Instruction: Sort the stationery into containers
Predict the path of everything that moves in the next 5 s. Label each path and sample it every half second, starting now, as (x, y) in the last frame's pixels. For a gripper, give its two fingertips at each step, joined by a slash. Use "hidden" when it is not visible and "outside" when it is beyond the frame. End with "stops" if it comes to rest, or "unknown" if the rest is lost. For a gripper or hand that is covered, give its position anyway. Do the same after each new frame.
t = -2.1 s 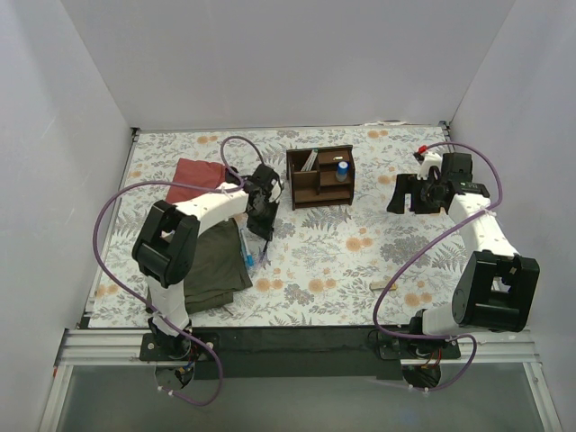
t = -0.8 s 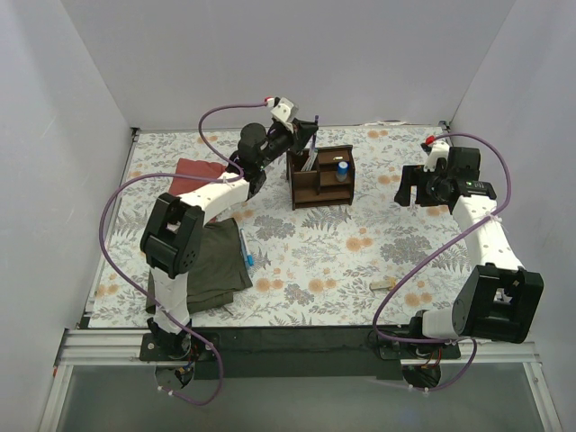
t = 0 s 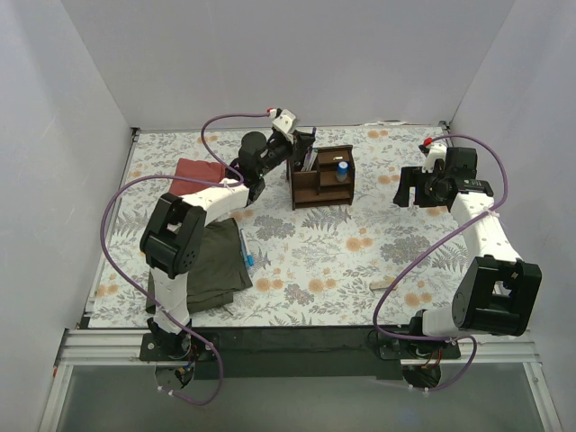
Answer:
purple pen: (311, 149) (311, 161) stops
white marker with blue cap: (247, 247) (247, 247) (247, 247) (247, 247) (247, 247) (247, 247) (247, 247) (247, 247) (247, 248) (248, 247) (261, 225)
robot's left gripper: (312, 136)/(314, 138) (305, 134)/(317, 142) (259, 127)/(280, 136) (236, 228)/(253, 229) (239, 229)/(252, 229) (243, 231)/(254, 230) (240, 230)/(253, 230) (240, 232)/(252, 232) (242, 233)/(252, 233) (243, 234)/(249, 235) (254, 226)/(259, 226)

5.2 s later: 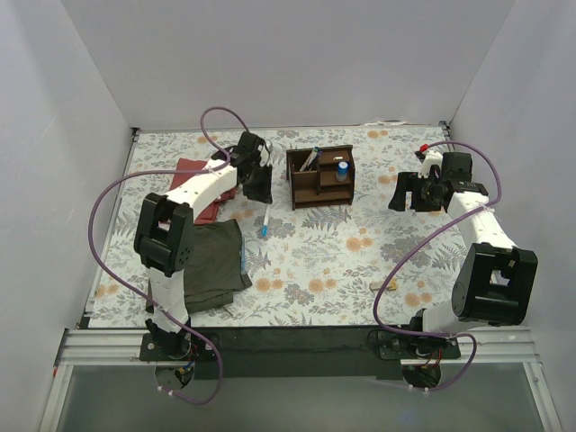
white marker with blue cap: (266, 217) (279, 184) (291, 163) (302, 148) (310, 153) (314, 159) stops
robot's left gripper: (266, 201)/(271, 201) (279, 167)/(284, 167) (295, 133)/(299, 137) (303, 134)/(307, 137) (312, 140)/(316, 143) (309, 135)/(318, 143) (281, 141)/(285, 143) (247, 240)/(258, 242) (238, 253)/(249, 255) (240, 256)/(251, 258) (246, 248)/(256, 250)

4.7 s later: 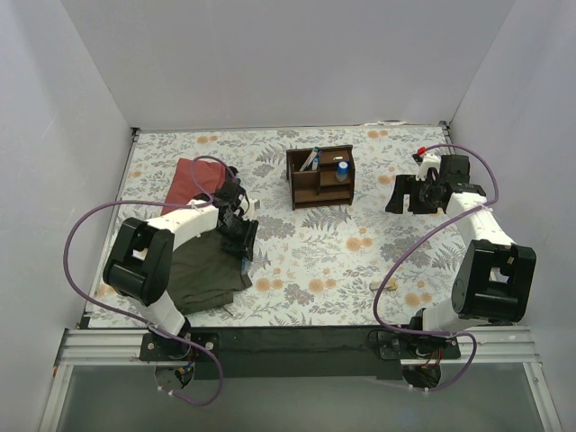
light blue pen: (245, 257) (247, 257) (248, 256) (249, 249) (274, 189) (293, 150) (303, 126) (304, 135) (305, 144) (306, 153) (307, 157)
robot's left gripper: (241, 257)/(252, 259) (246, 248)/(255, 250) (246, 247)/(258, 250) (250, 244)/(253, 246) (287, 149)/(291, 150) (294, 153)/(298, 155) (304, 113)/(308, 115) (307, 123)/(311, 125) (307, 138)/(310, 140) (303, 142)/(313, 149) (292, 126)/(307, 134)

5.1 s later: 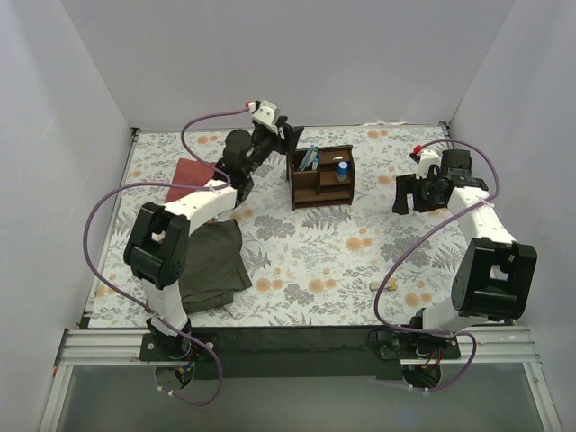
beige rectangular eraser: (379, 286) (379, 286) (379, 286) (379, 286) (379, 286) (379, 286) (379, 286) (379, 285) (379, 264) (374, 235) (349, 206)
robot's left gripper: (286, 117)/(302, 126) (249, 140)/(272, 141) (243, 160)/(265, 161) (242, 164)/(264, 164) (243, 169)/(265, 169) (244, 169)/(266, 169) (246, 170)/(268, 170) (249, 173)/(270, 173) (256, 190)/(275, 187) (261, 203)/(275, 200) (276, 206)/(277, 205)
robot's right gripper: (394, 209)/(418, 205) (399, 262)/(409, 240) (396, 282)/(394, 260) (391, 291)/(387, 268) (389, 296)/(385, 276) (389, 295)/(385, 279) (389, 292)/(386, 279) (388, 288)/(387, 281) (391, 260)/(391, 254) (376, 237)/(380, 234) (353, 210)/(358, 210)

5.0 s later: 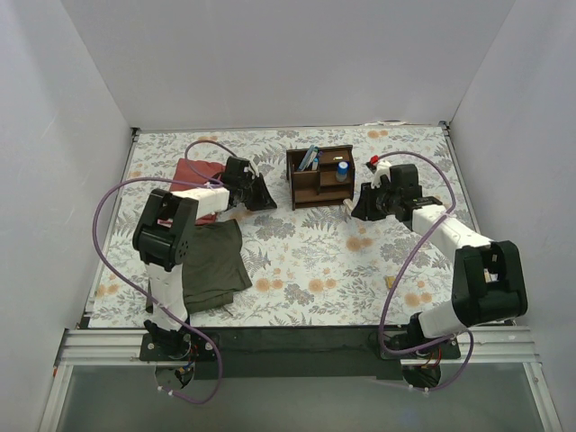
beige rectangular eraser: (349, 206) (350, 190) (347, 191) (347, 193) (344, 191) stops
robot's left gripper: (275, 206)/(277, 206) (288, 203)/(290, 203) (286, 204)/(289, 203) (283, 204)/(286, 203) (283, 204)/(286, 203) (282, 204)/(286, 203) (282, 205)/(285, 204) (271, 204)/(283, 201) (265, 204)/(280, 201) (256, 198)/(272, 195) (250, 192)/(266, 188)
robot's right gripper: (353, 212)/(358, 211) (352, 198)/(357, 197) (349, 198)/(354, 198) (348, 202)/(354, 202) (344, 195)/(349, 195) (342, 194)/(348, 194) (339, 195)/(350, 194) (371, 215)/(386, 212) (376, 251)/(392, 248) (372, 253)/(390, 249) (384, 271)/(398, 261)

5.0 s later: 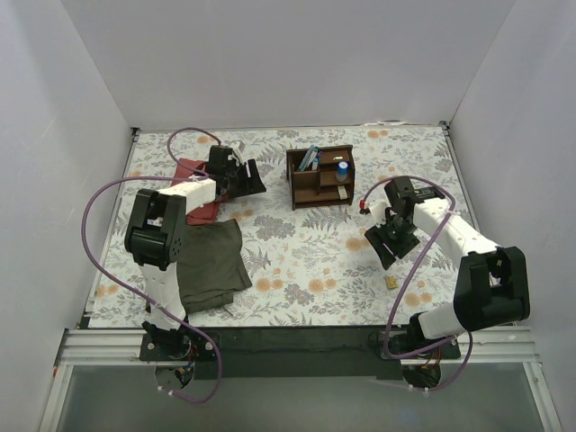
small yellow eraser: (391, 283) (391, 283) (391, 283) hidden hidden hidden (398, 271) (398, 271) hidden hidden hidden
robot's left gripper: (250, 193)/(266, 190) (251, 192)/(267, 188) (251, 192)/(267, 189) (252, 192)/(268, 188) (252, 192)/(268, 188) (253, 191)/(269, 187) (253, 191)/(269, 187) (254, 192)/(269, 188) (254, 191)/(269, 188) (253, 182)/(268, 179) (269, 198)/(281, 198)
robot's right gripper: (384, 268)/(398, 257) (385, 289)/(399, 279) (385, 286)/(396, 278) (391, 290)/(398, 285) (392, 285)/(399, 280) (395, 276)/(405, 268) (393, 275)/(403, 268) (394, 275)/(403, 269) (394, 270)/(400, 266) (375, 234)/(380, 231) (338, 216)/(344, 213)

